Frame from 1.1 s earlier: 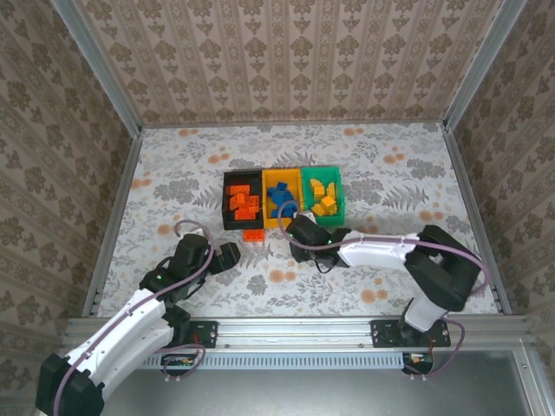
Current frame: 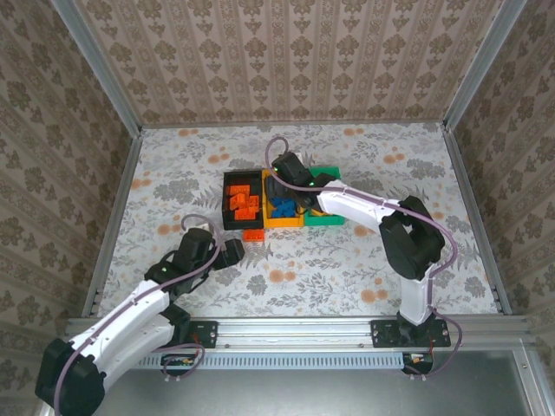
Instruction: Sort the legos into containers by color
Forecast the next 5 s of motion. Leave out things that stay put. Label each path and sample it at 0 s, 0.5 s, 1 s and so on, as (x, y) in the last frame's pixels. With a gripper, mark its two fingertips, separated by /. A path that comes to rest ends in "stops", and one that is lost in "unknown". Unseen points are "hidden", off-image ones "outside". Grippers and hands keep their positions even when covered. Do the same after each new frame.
orange lego brick: (253, 235) (253, 235) hidden hidden hidden hidden hidden hidden (248, 199) stops
robot's left gripper: (211, 254)/(238, 246) (232, 239)/(262, 243) (237, 239)/(266, 245) (245, 237)/(270, 241) (247, 235)/(271, 238) (249, 241)/(267, 243) (234, 223)/(253, 222) (234, 194)/(256, 193) (225, 180)/(257, 179) (164, 194)/(197, 187) (160, 200)/(191, 197)
robot's right gripper: (272, 184)/(296, 182) (285, 197)/(313, 195) (298, 203)/(326, 202) (305, 199)/(334, 199) (307, 199)/(335, 199) (308, 199)/(337, 200) (312, 208)/(340, 208) (313, 207)/(342, 208) (318, 204)/(349, 205) (335, 202)/(366, 208) (344, 201)/(376, 209)

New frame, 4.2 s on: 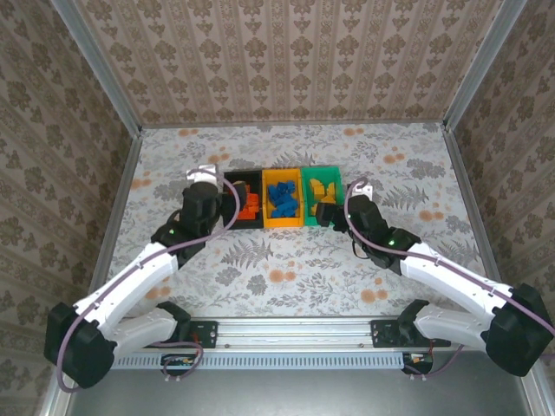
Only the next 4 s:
robot's left gripper: (204, 186)/(237, 184) (151, 201)/(182, 194) (161, 196)/(191, 193) (160, 201)/(190, 198) stops
robot's right gripper: (324, 204)/(355, 207) (340, 202)/(371, 210) (347, 201)/(378, 209) (354, 203)/(387, 209) (388, 183)/(422, 191) (377, 195)/(408, 198) stops

